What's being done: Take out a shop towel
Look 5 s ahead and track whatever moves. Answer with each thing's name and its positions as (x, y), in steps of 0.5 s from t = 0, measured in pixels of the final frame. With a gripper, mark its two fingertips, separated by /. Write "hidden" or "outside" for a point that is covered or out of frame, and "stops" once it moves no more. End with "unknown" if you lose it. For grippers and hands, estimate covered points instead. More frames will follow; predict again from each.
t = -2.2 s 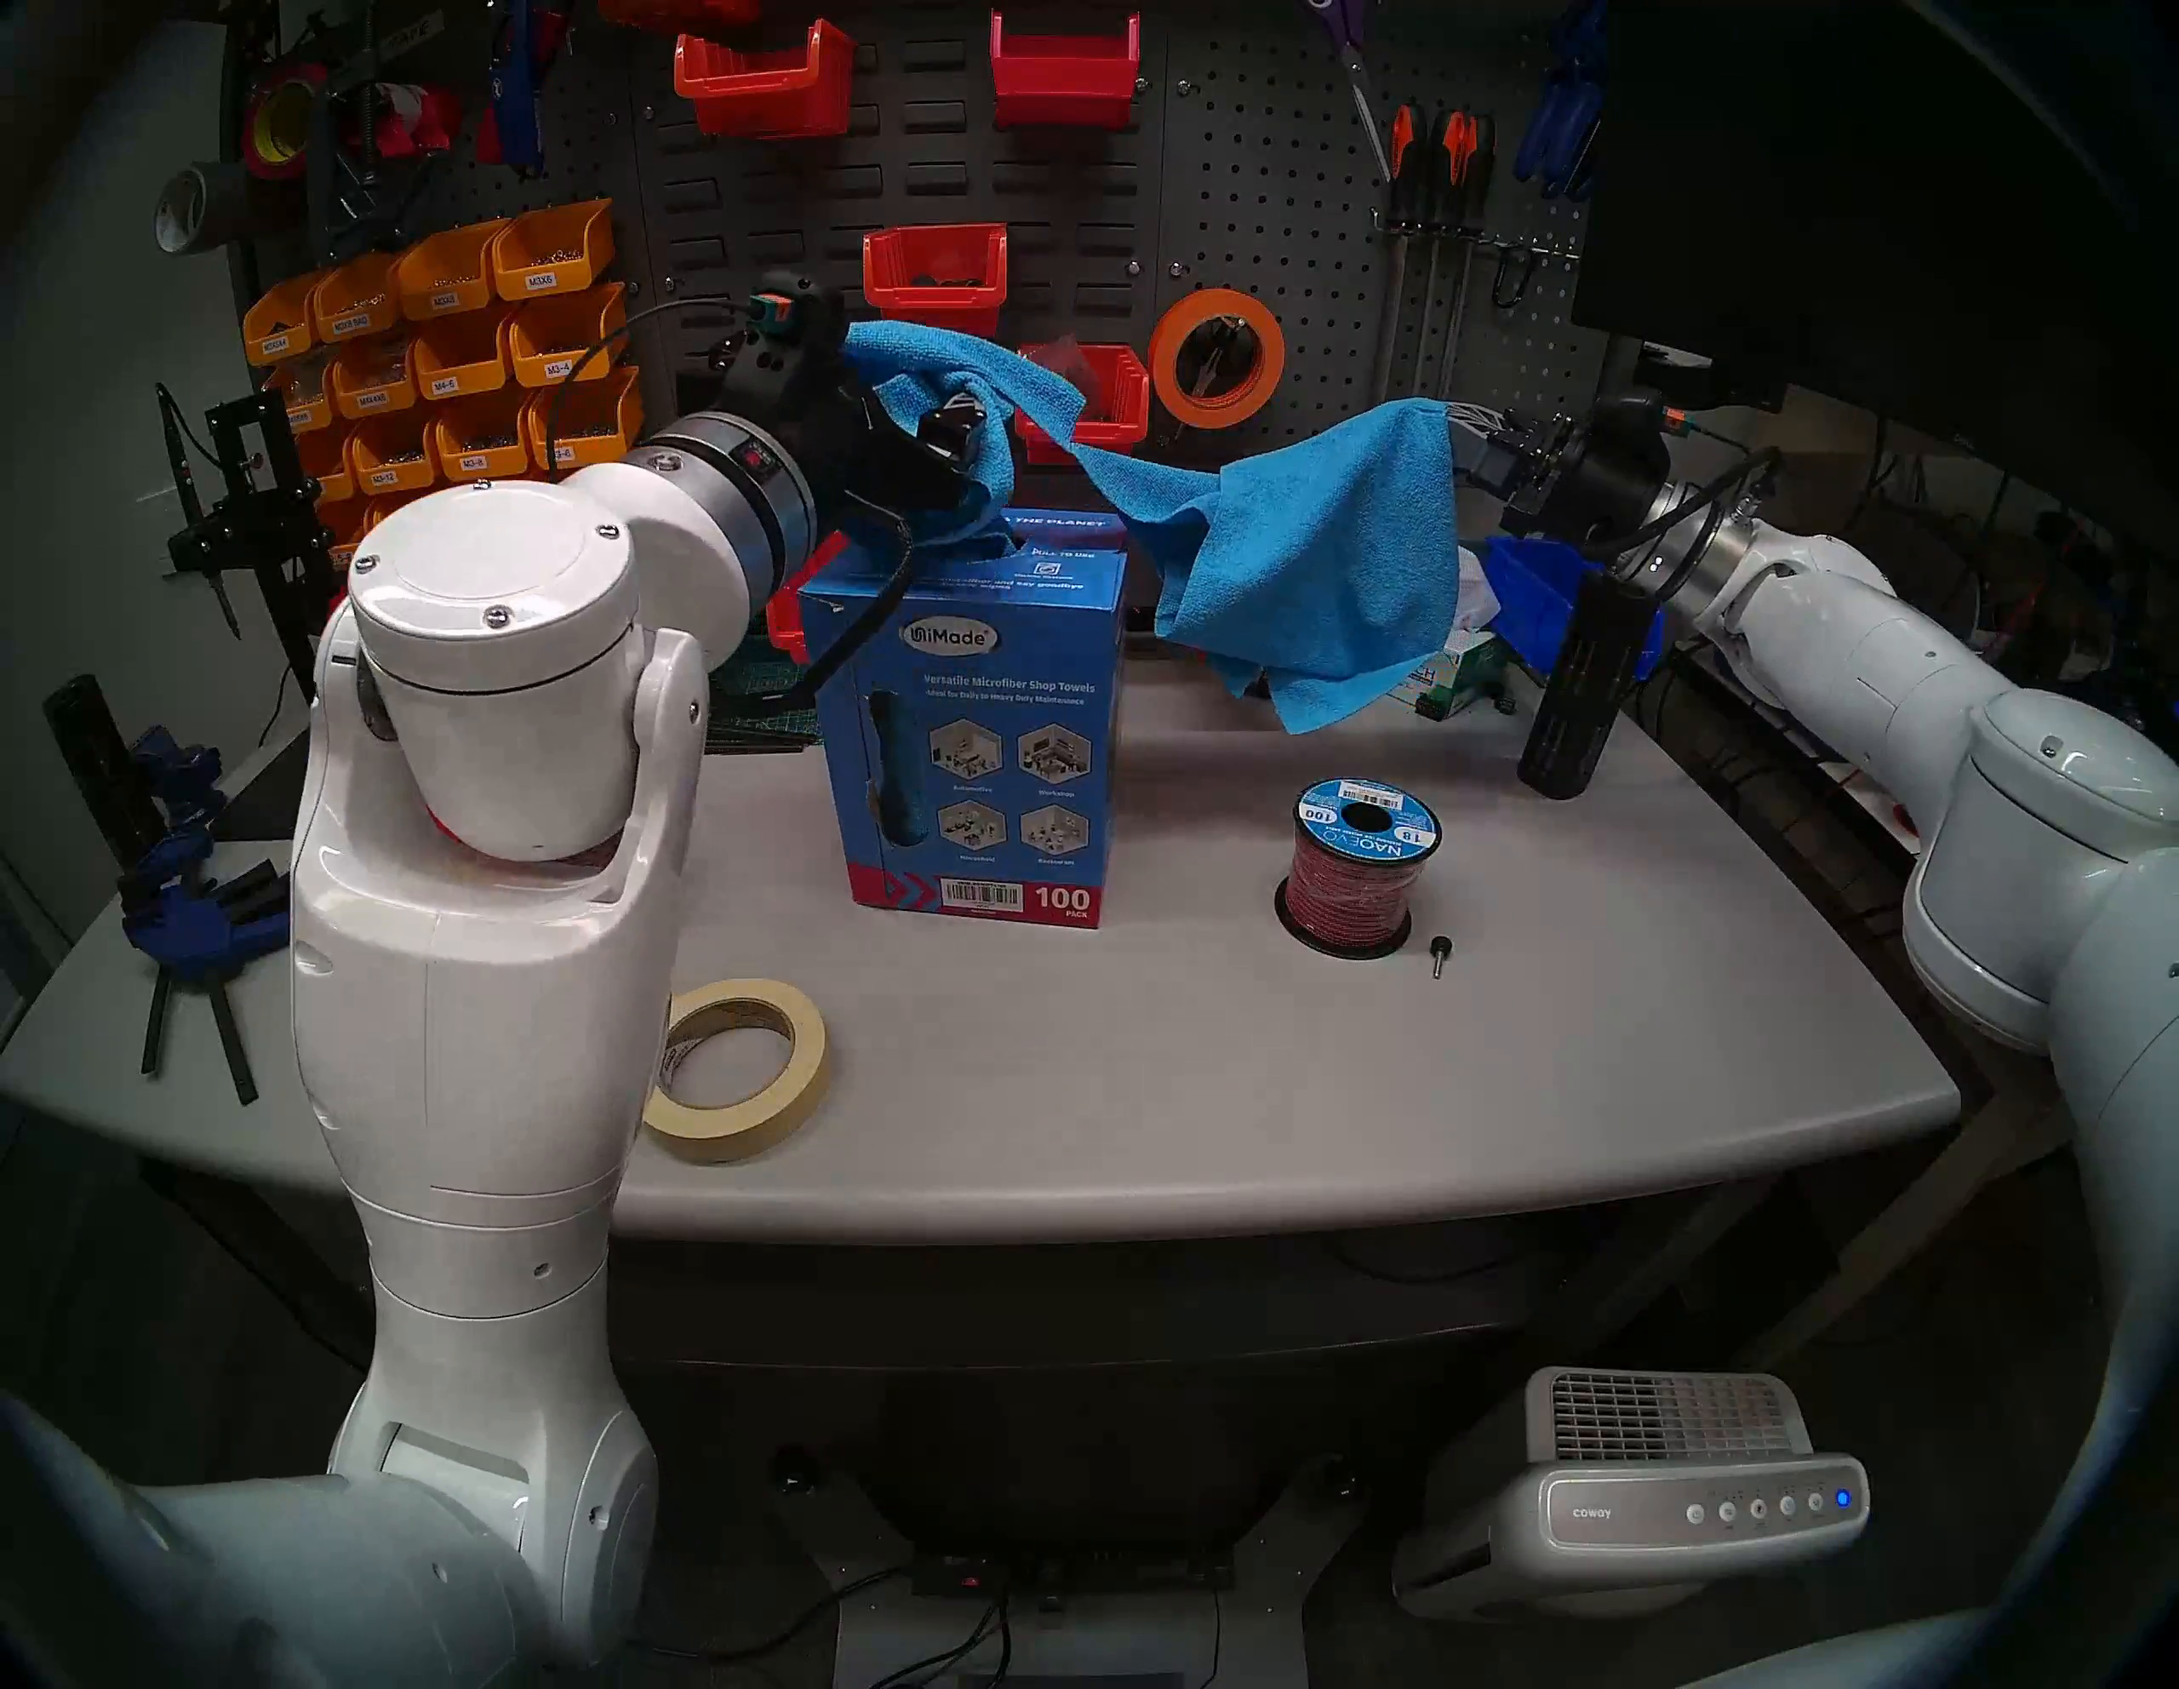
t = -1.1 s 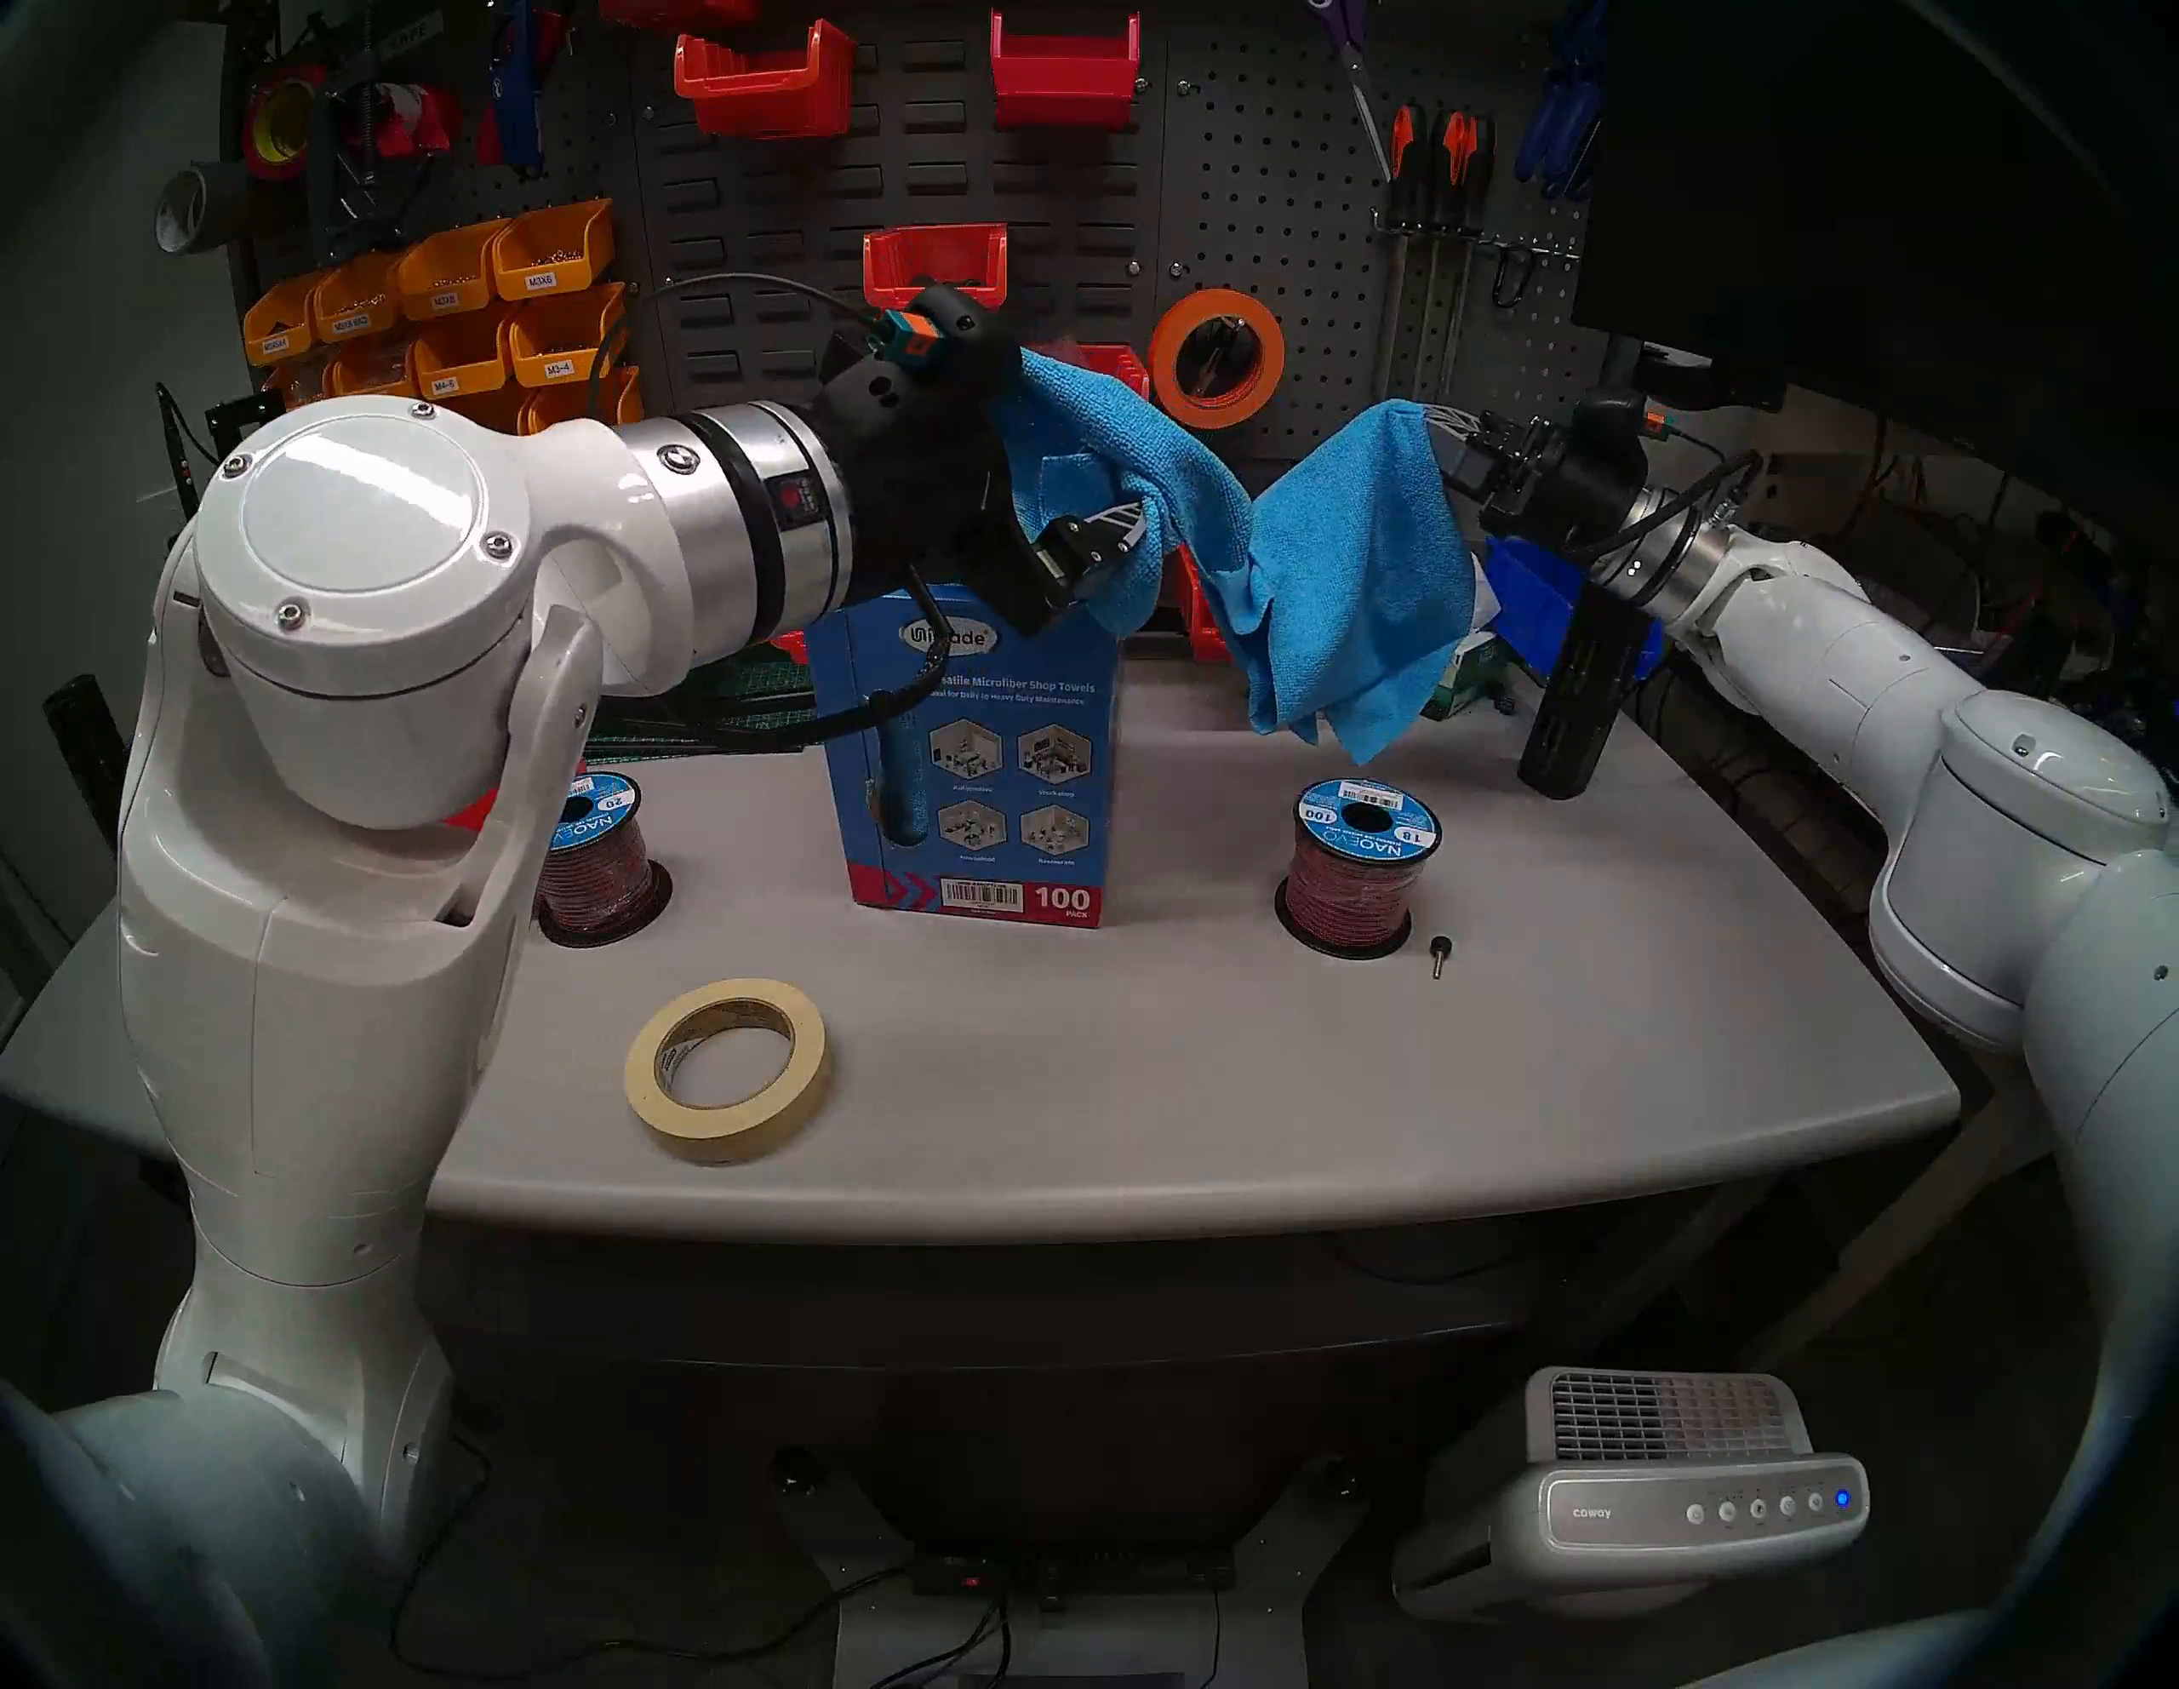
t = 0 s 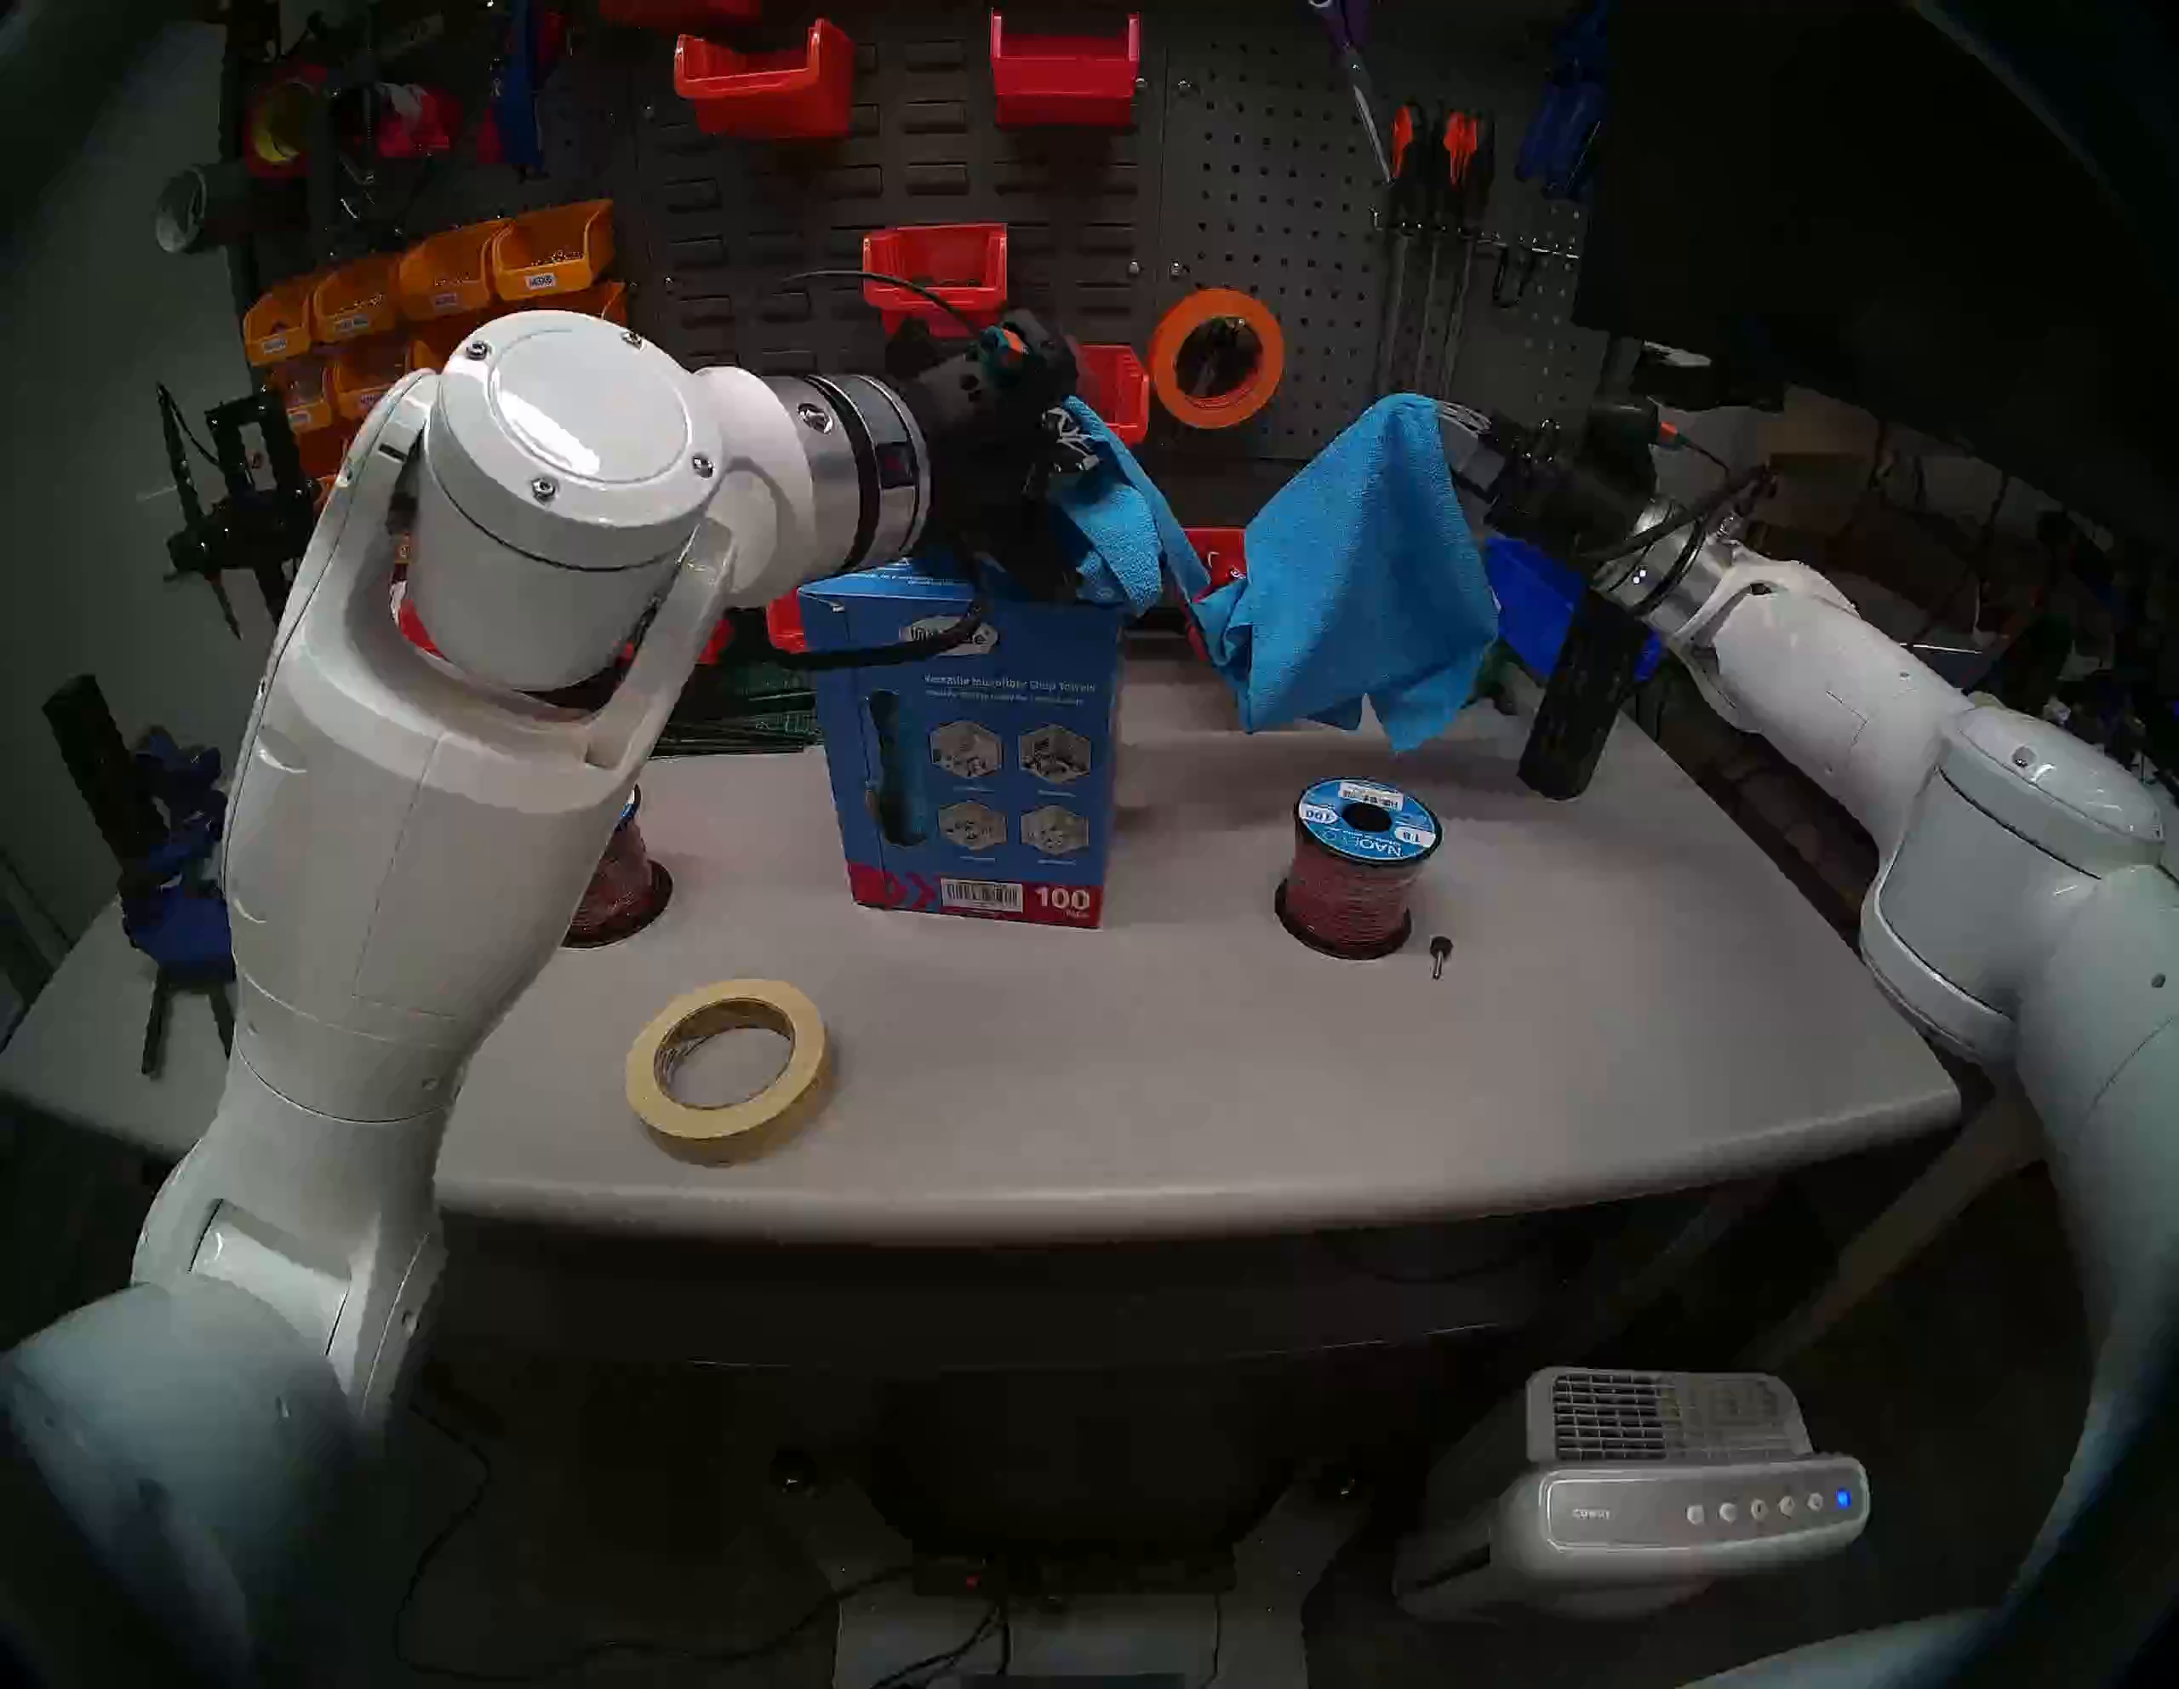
blue shop towel: (1358, 586) (1321, 613) (1307, 633) (1297, 654) (1301, 606) (1324, 531) (1306, 549) (1291, 620) (1279, 642) (1260, 646) (1249, 663)
blue shop towel: (1096, 524) (1056, 477) (1042, 449) (1042, 449) (1052, 449) (1056, 456) (1055, 454) (1047, 449) (1050, 446) (1061, 436) (1074, 430)
robot's left gripper: (1062, 442)/(1065, 447) (1051, 354)/(1054, 358) (1029, 313)/(1032, 317) (1049, 306)/(1053, 311) (1064, 316)/(1068, 320) (1069, 329)/(1072, 333) (1069, 318)/(1073, 323) (1080, 306)/(1084, 310) (1086, 301)/(1090, 305) (1103, 294)/(1107, 298) (1120, 287)/(1124, 292)
robot's right gripper: (1460, 435)/(1459, 436) (1461, 426)/(1447, 449) (1448, 445)/(1431, 480) (1417, 480)/(1409, 510) (1422, 421)/(1422, 443) (1401, 316)/(1410, 331) (1401, 338)/(1418, 336) (1367, 457)/(1383, 451) (1349, 494)/(1366, 484) (1296, 495)/(1315, 485) (1267, 519)/(1288, 511)

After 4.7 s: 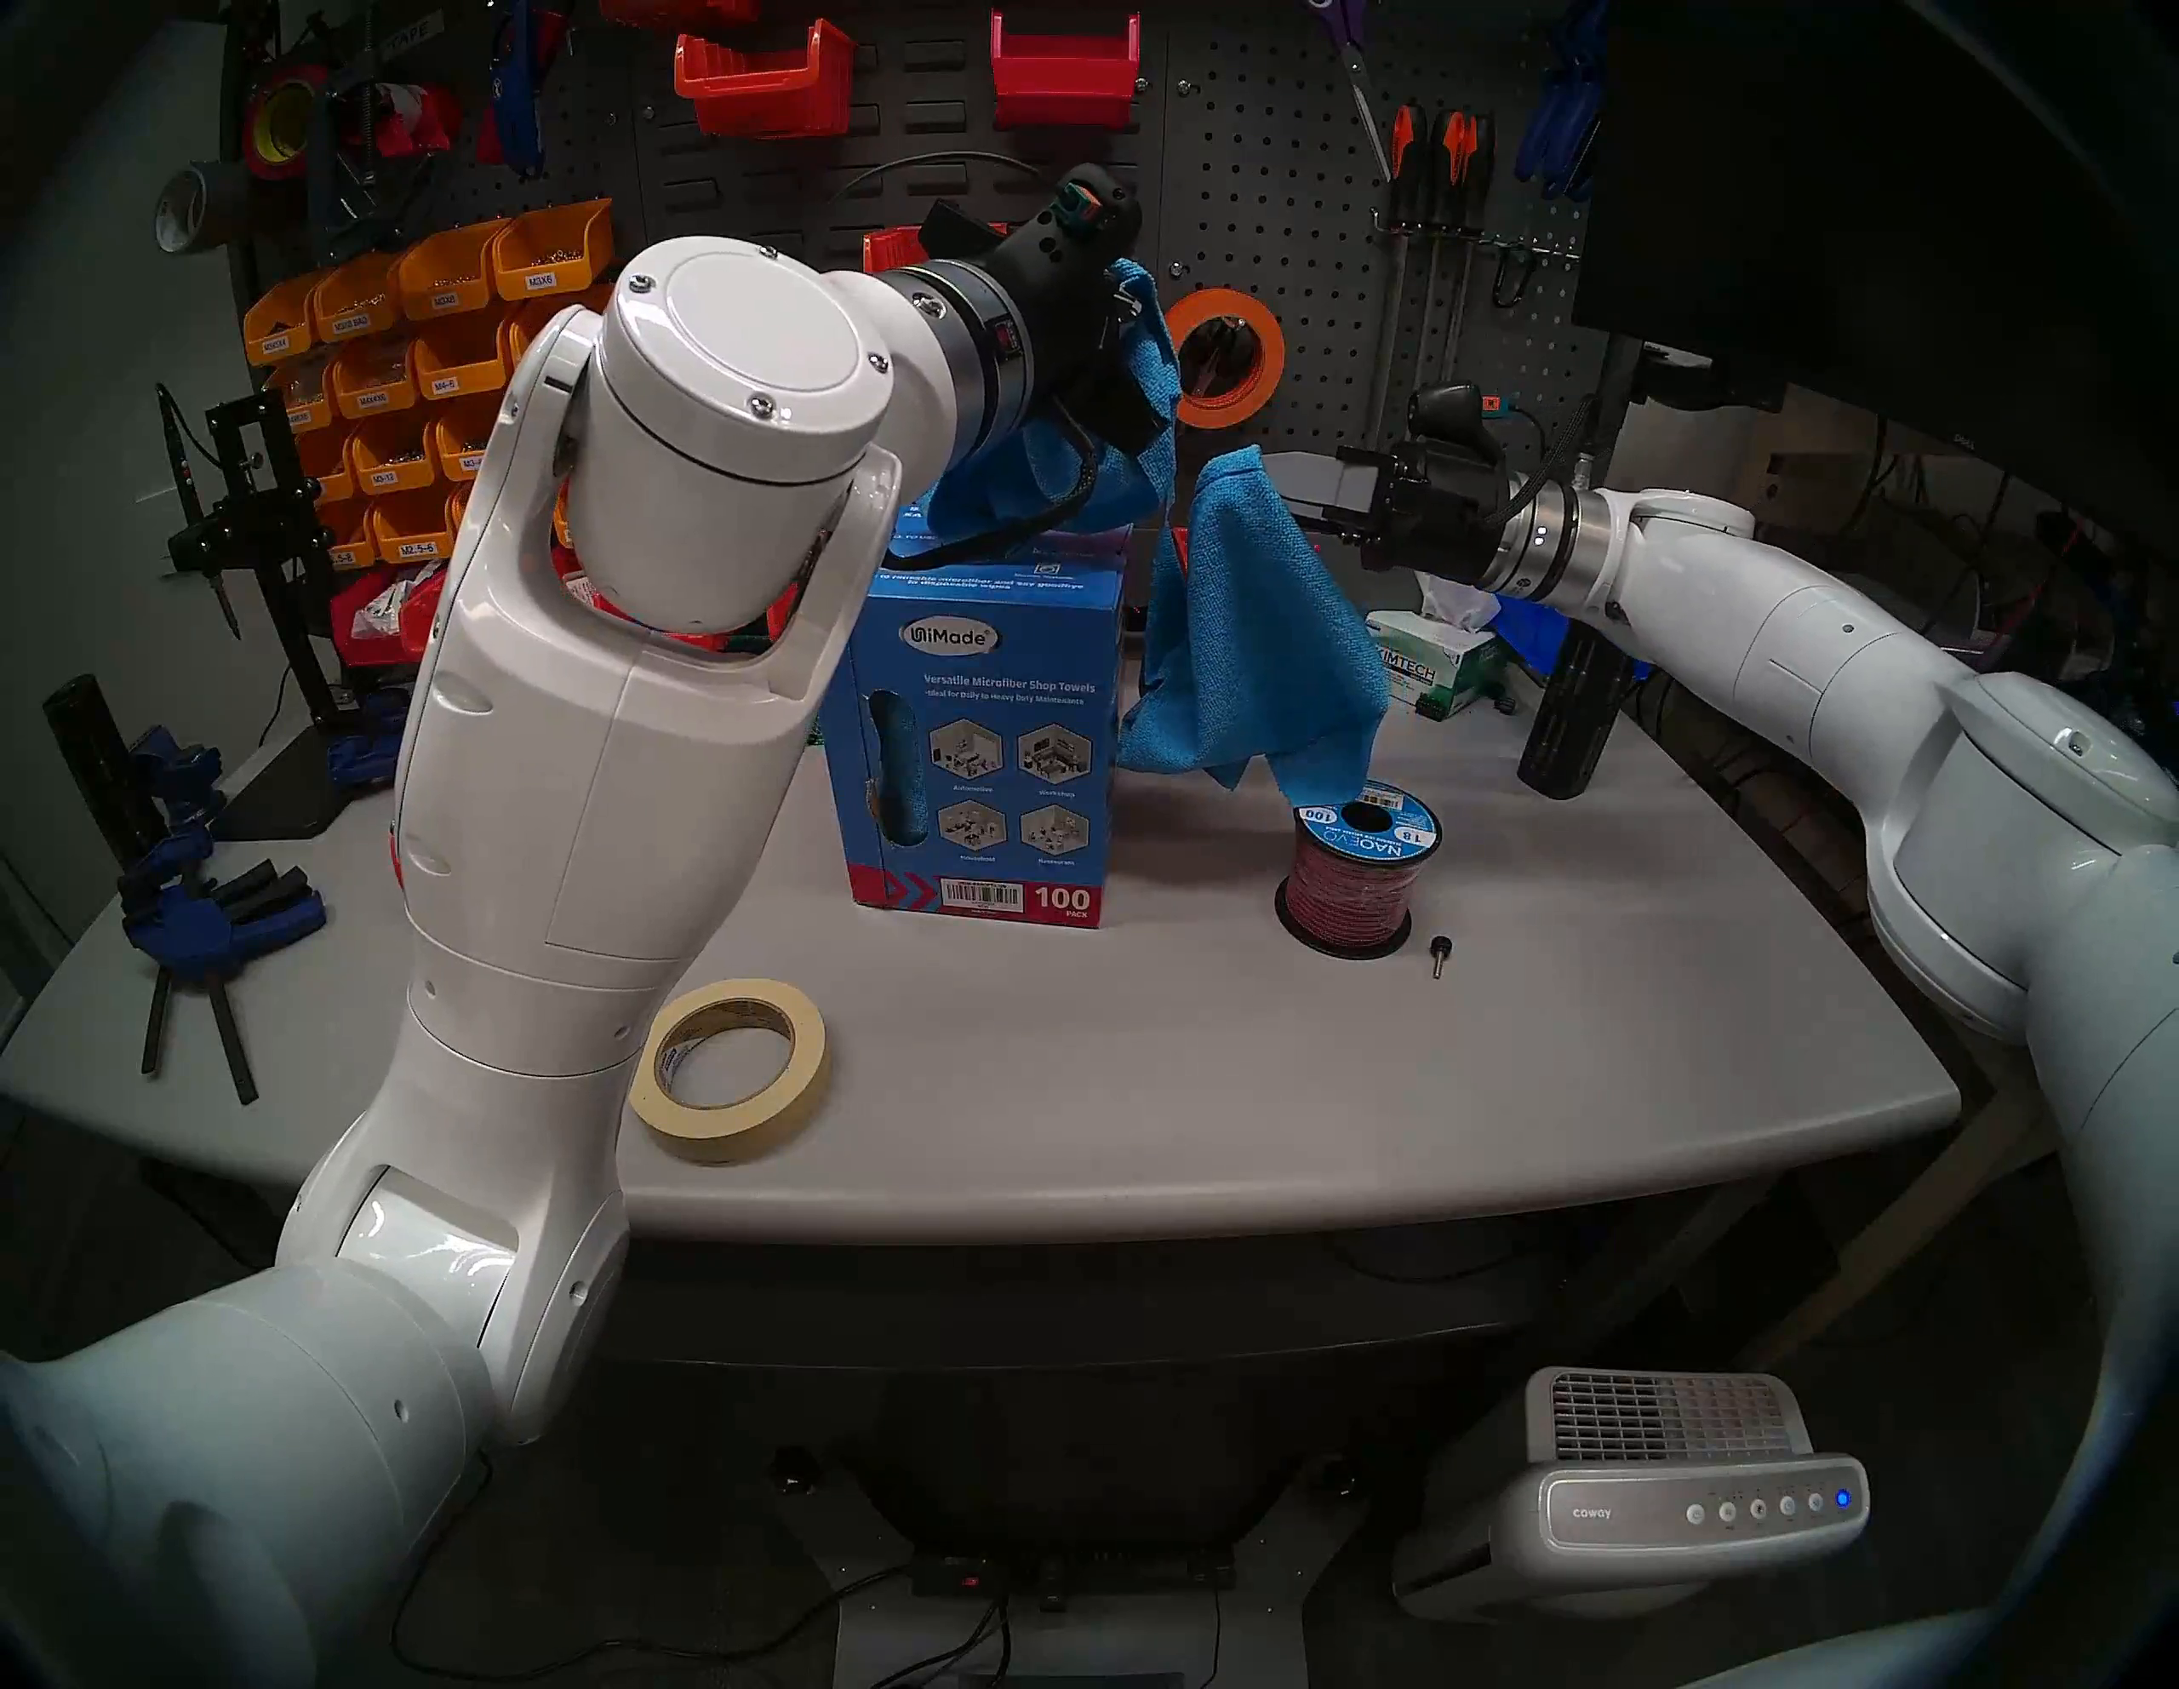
blue shop towel: (1253, 647) (1246, 674) (1243, 681) (1251, 675) (1275, 734) (1283, 722) (1295, 628) (1318, 552) (1335, 598) (1333, 671) (1337, 629)
blue shop towel: (1066, 432) (1079, 429) (1079, 422) (1085, 417) (1105, 410) (1104, 403) (1033, 427) (978, 454) (975, 467) (987, 466) (1010, 465)
robot's left gripper: (1107, 290)/(1111, 295) (1125, 281)/(1130, 286) (1125, 272)/(1129, 276) (1124, 269)/(1129, 273) (1128, 272)/(1132, 276) (1121, 265)/(1125, 269) (992, 268)/(996, 271) (919, 354)/(923, 357) (923, 388)/(927, 392) (926, 390)/(930, 393) (984, 409)/(988, 412)
robot's right gripper: (1283, 496)/(1303, 486) (1261, 546)/(1281, 539) (1258, 559)/(1280, 549) (1285, 542)/(1286, 541) (1331, 645)/(1332, 645) (1355, 643)/(1356, 642) (1353, 509)/(1354, 509) (1415, 398)/(1416, 398) (1415, 438)/(1416, 439) (1406, 447)/(1428, 458) (1383, 367)/(1406, 369)

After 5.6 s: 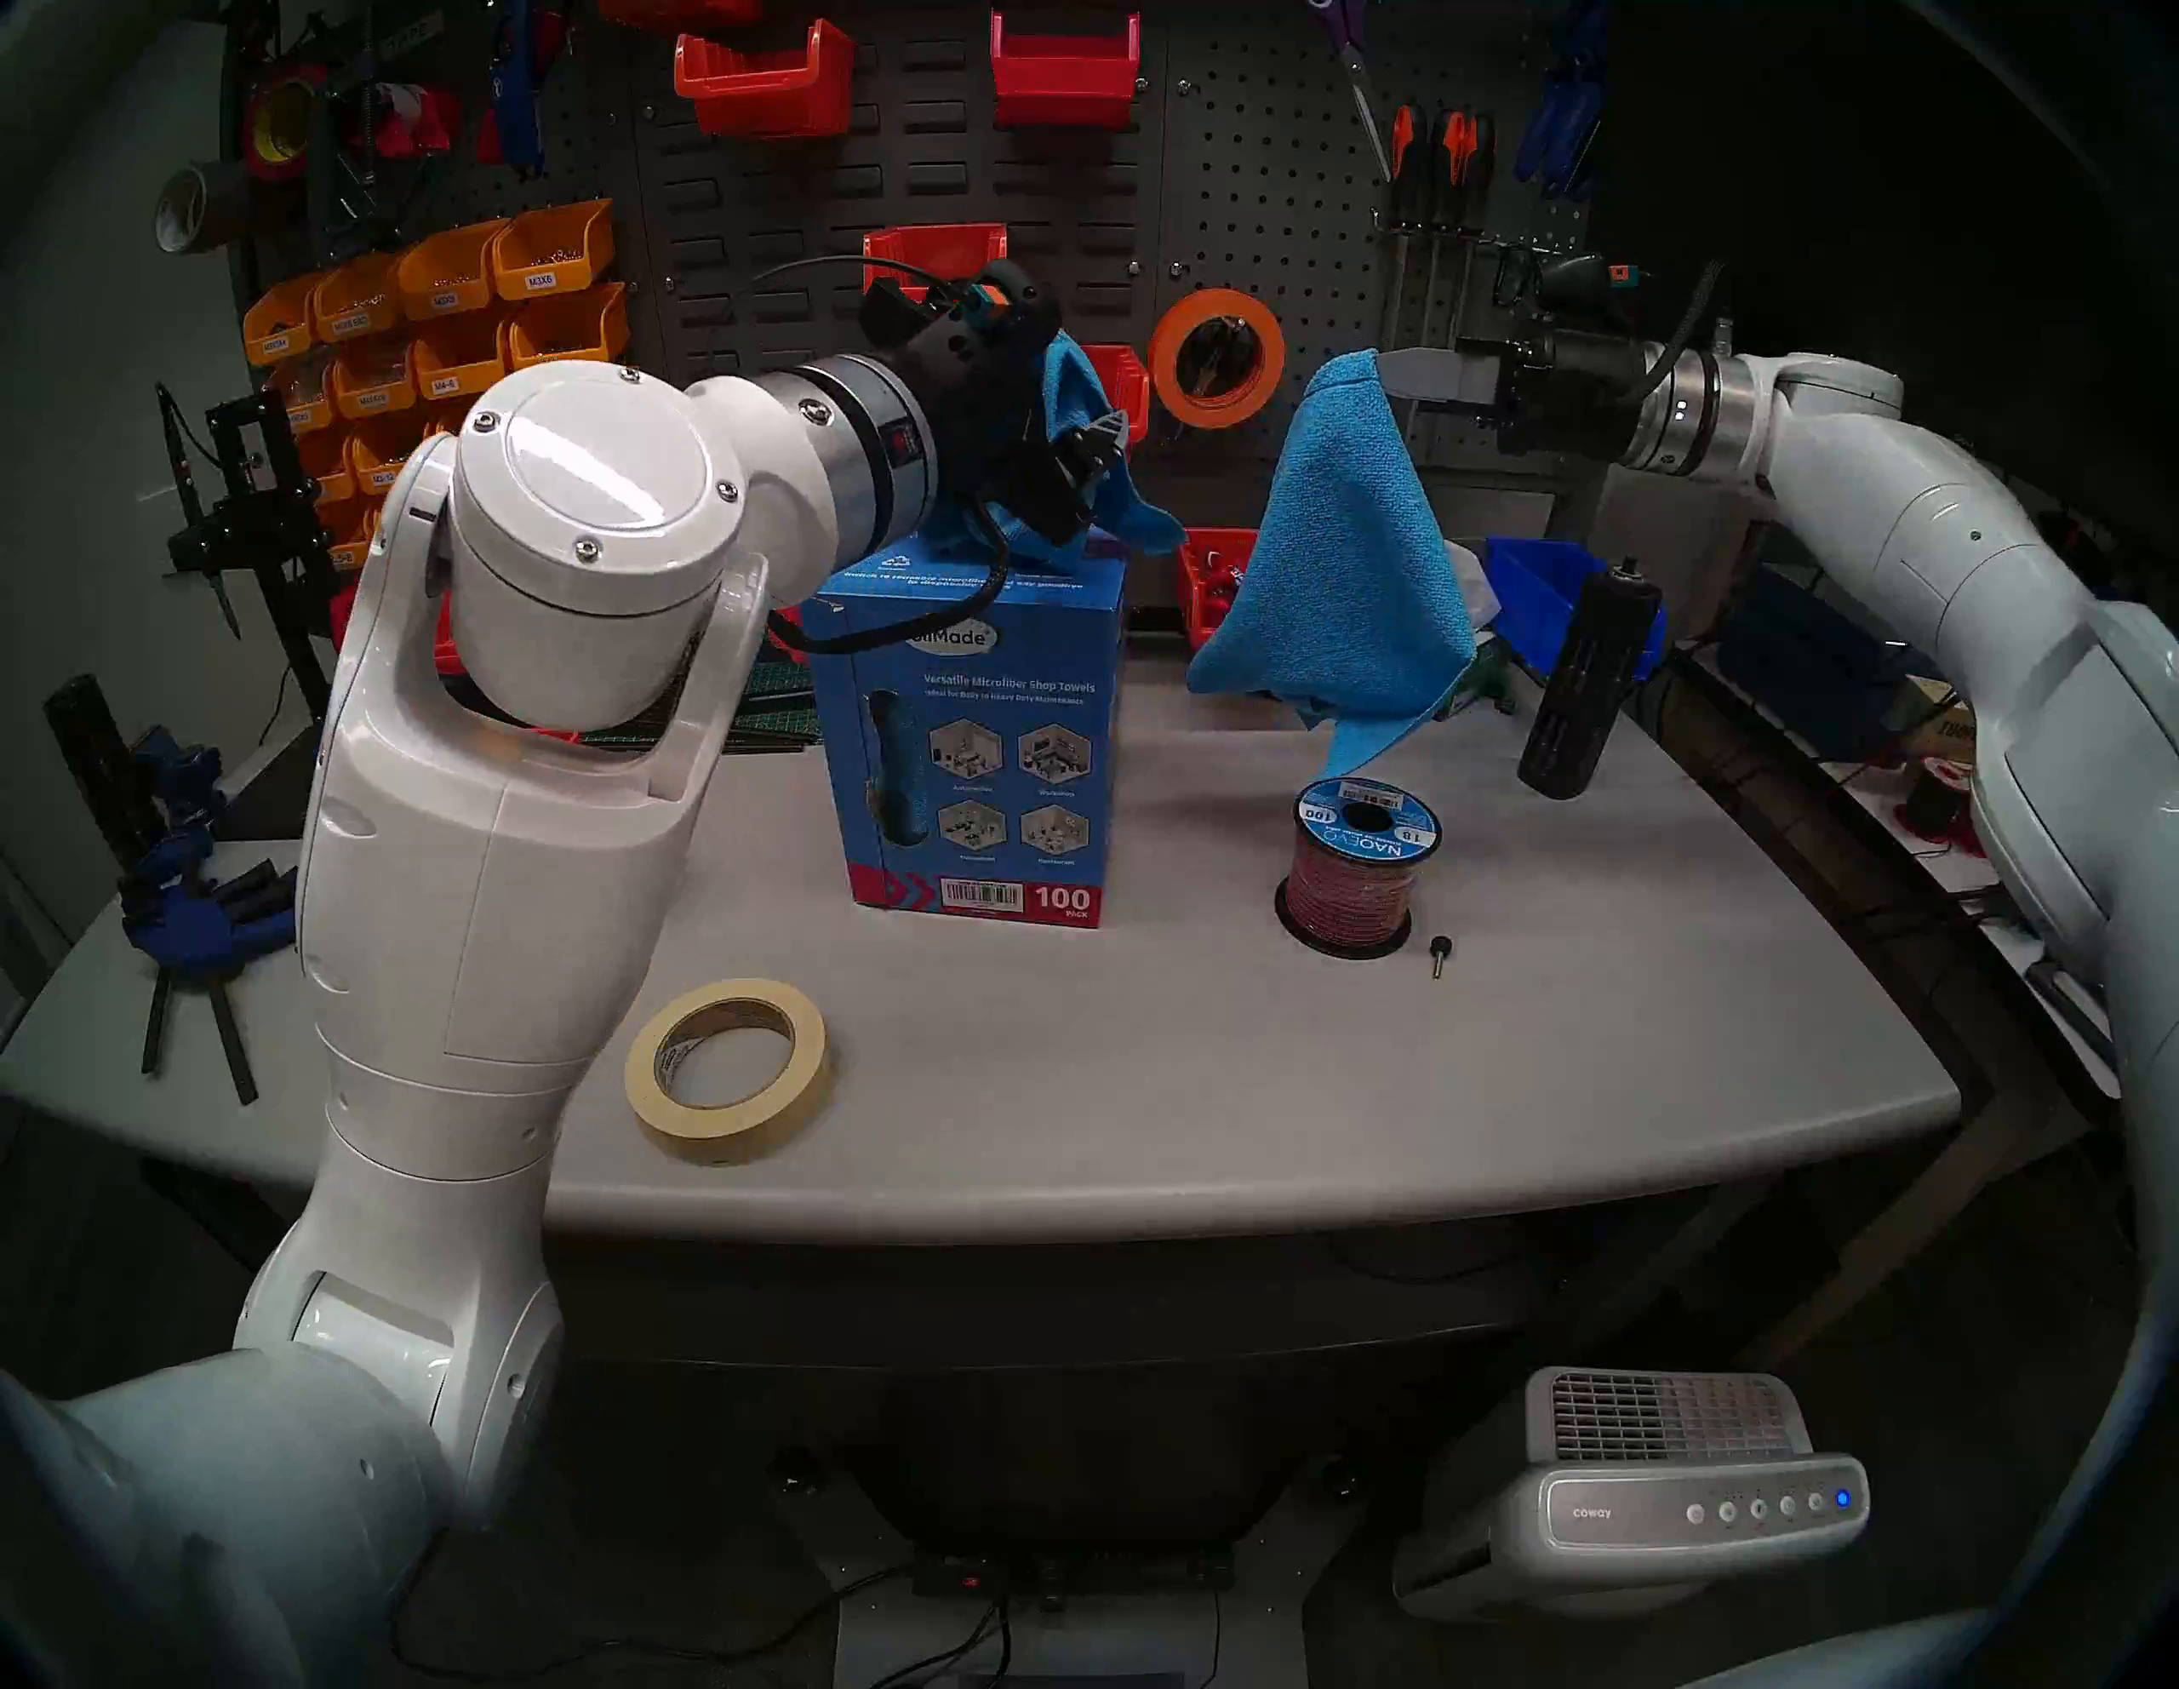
blue shop towel: (1341, 579) (1339, 587) (1337, 579) (1328, 576) (1321, 569) (1318, 569) (1301, 572) (1293, 553) (1290, 535) (1300, 524) (1281, 517)
blue shop towel: (1039, 463) (1042, 441) (1055, 475) (1036, 485) (1004, 490) (987, 484) stops
robot's left gripper: (1050, 373)/(1054, 378) (979, 263)/(1065, 397) (1010, 396)/(1056, 532) (927, 317)/(966, 460) (927, 303)/(950, 451) (927, 112)/(959, 281) outside/(931, 155) (1095, 123)/(1154, 292) (1211, 396)/(1276, 521) (1197, 375)/(1283, 482) (1211, 399)/(1303, 495)
robot's right gripper: (1414, 383)/(1427, 380) (1425, 390)/(1435, 384) (1423, 388)/(1432, 380) (1421, 388)/(1429, 378) (1408, 378)/(1416, 368) (1403, 379)/(1411, 369) (1395, 383)/(1401, 372) (1383, 366)/(1391, 356) (1376, 330)/(1386, 321) (1381, 316)/(1393, 309) (1379, 308)/(1392, 302)

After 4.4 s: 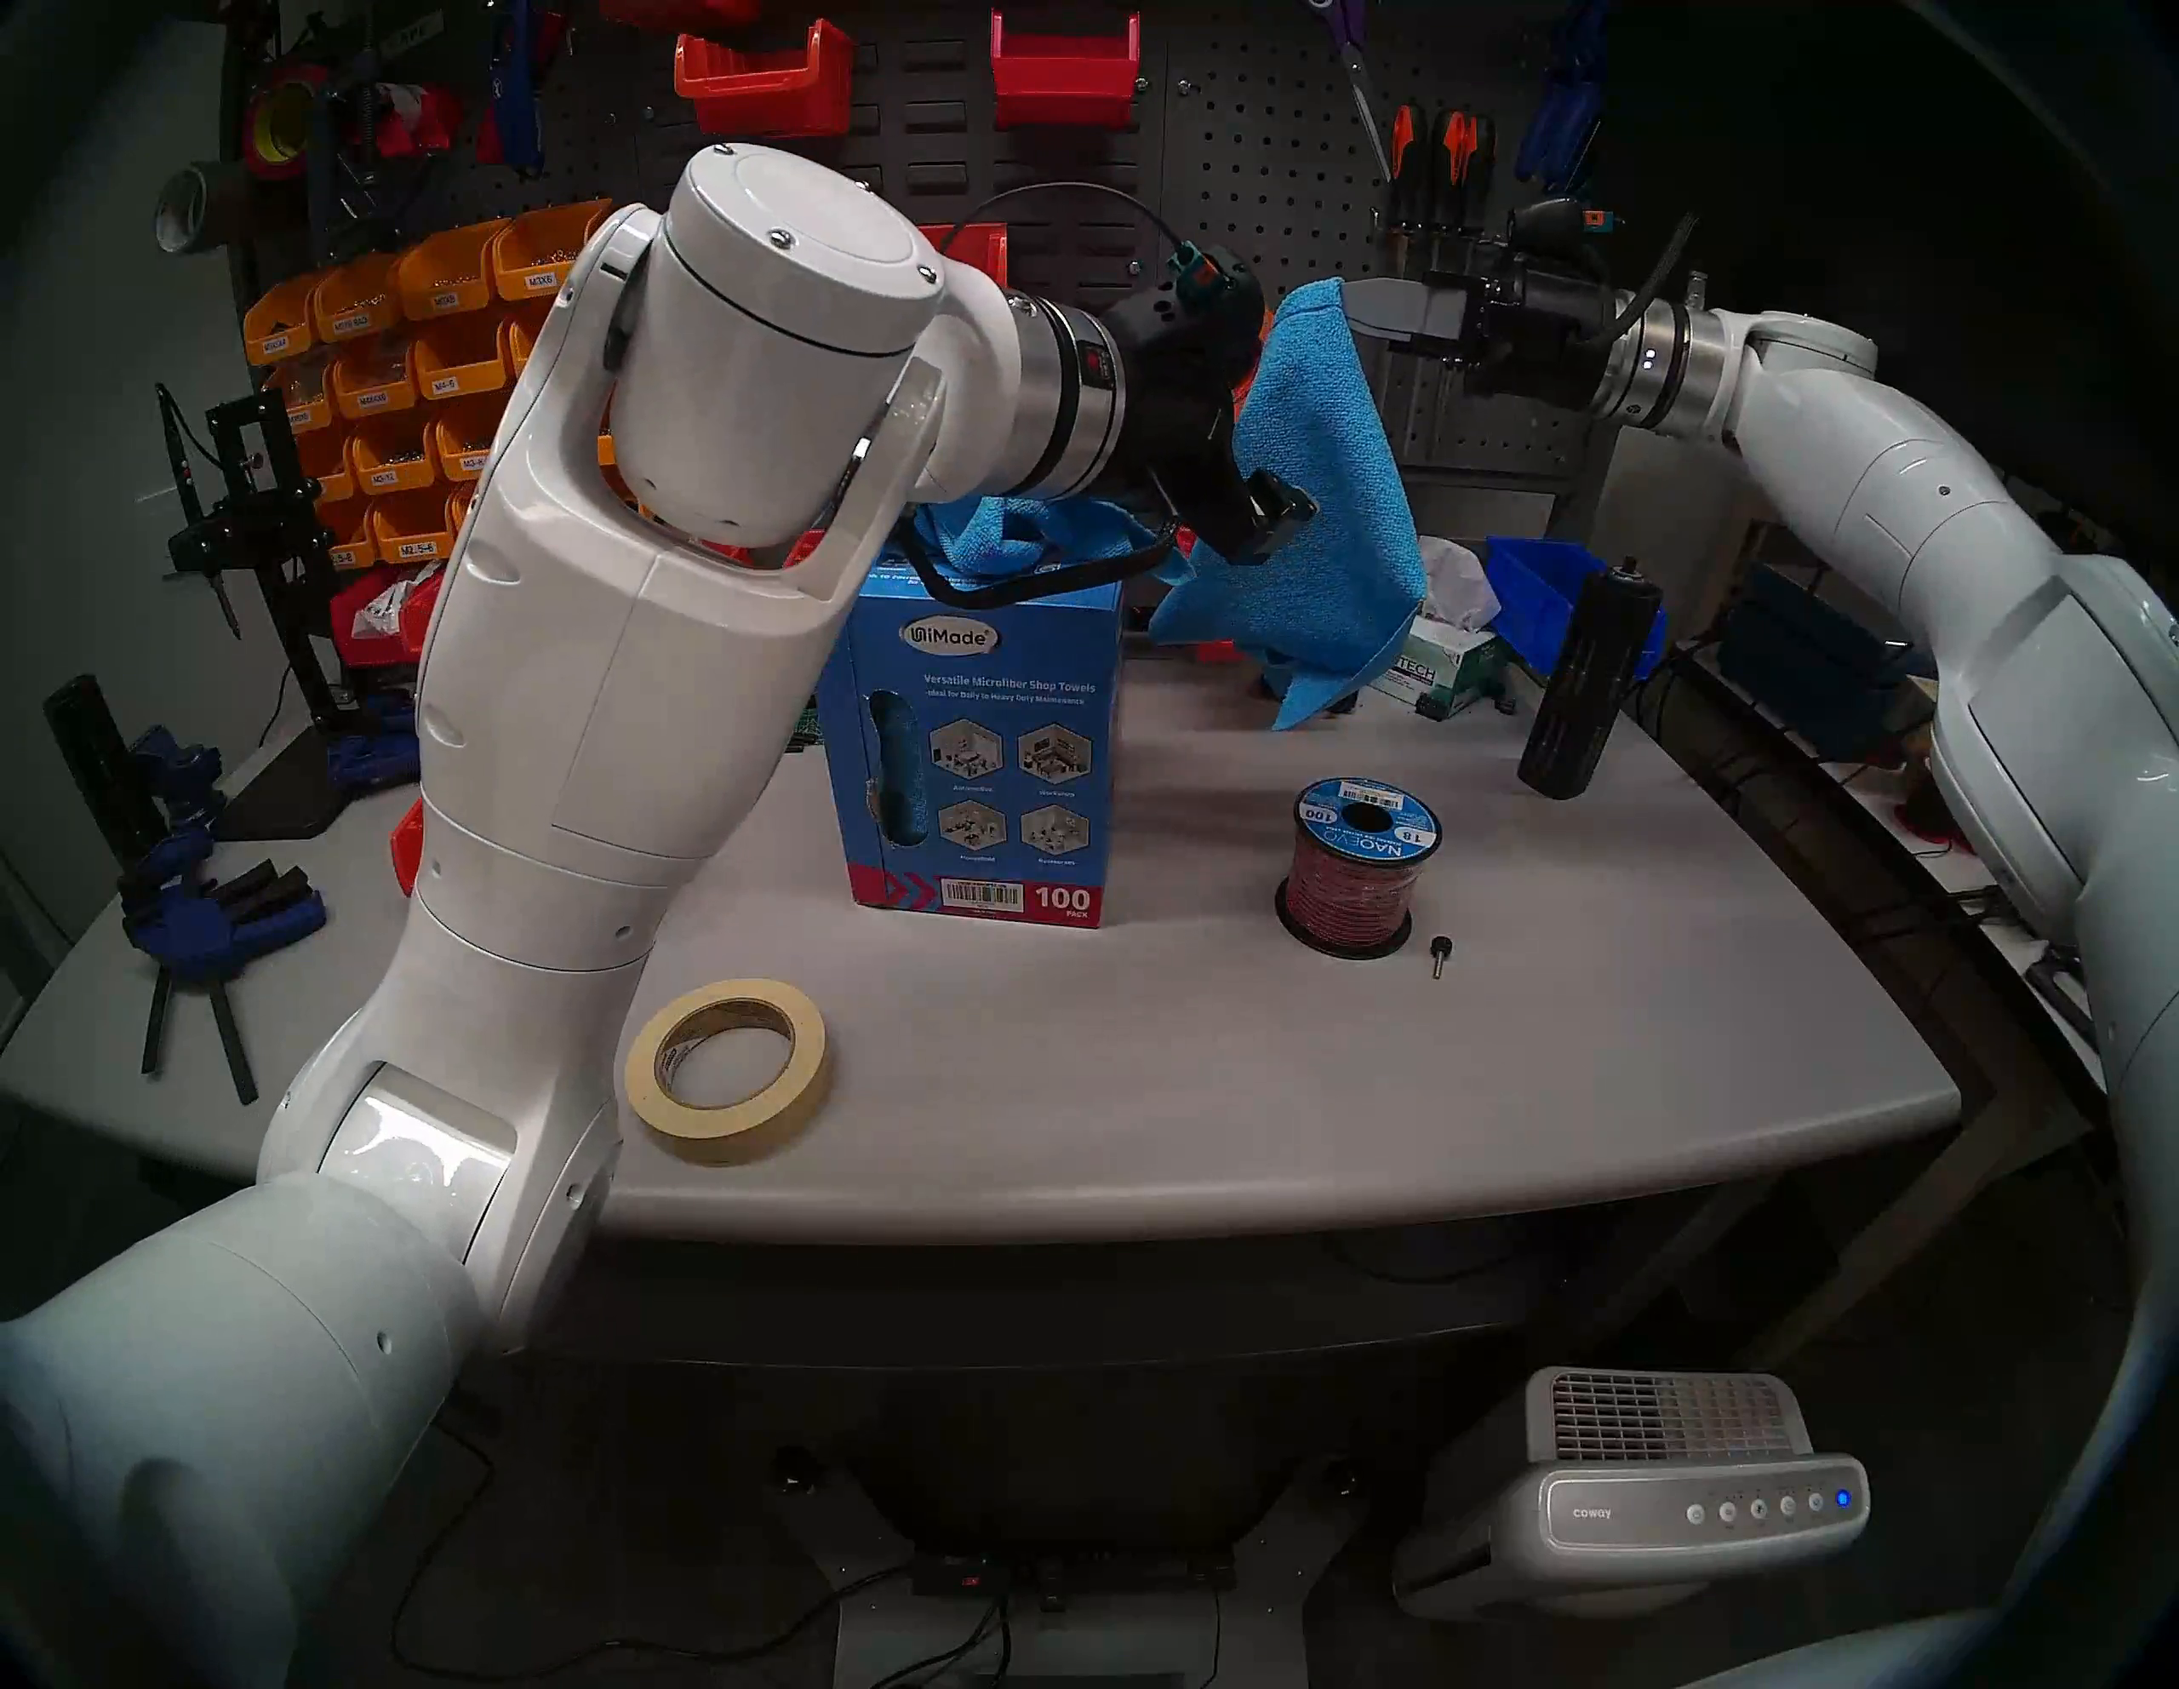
blue shop towel: (1304, 524) (1284, 521) (1272, 502) (1260, 467) (1249, 422) (1253, 458) (1256, 493) (1296, 536) (1339, 589) (1362, 674) (1416, 742)
robot's left gripper: (1202, 377)/(1285, 488) (1209, 391)/(1300, 489) (1252, 436)/(1256, 439) (1240, 362)/(1244, 365) (1214, 319)/(1218, 322) (1227, 390)/(1231, 393) (1232, 438)/(1236, 440) (1312, 404)/(1317, 407) (1288, 526)/(1292, 529) (1305, 607)/(1309, 611) (1349, 624)/(1353, 628)
robot's right gripper: (1381, 318)/(1393, 311) (1379, 309)/(1392, 303) (1386, 318)/(1400, 314) (1402, 404)/(1417, 405) (1413, 437)/(1429, 438) (1424, 417)/(1444, 415) (1412, 357)/(1437, 354) (1373, 310)/(1400, 305) (1364, 303)/(1390, 296) stops

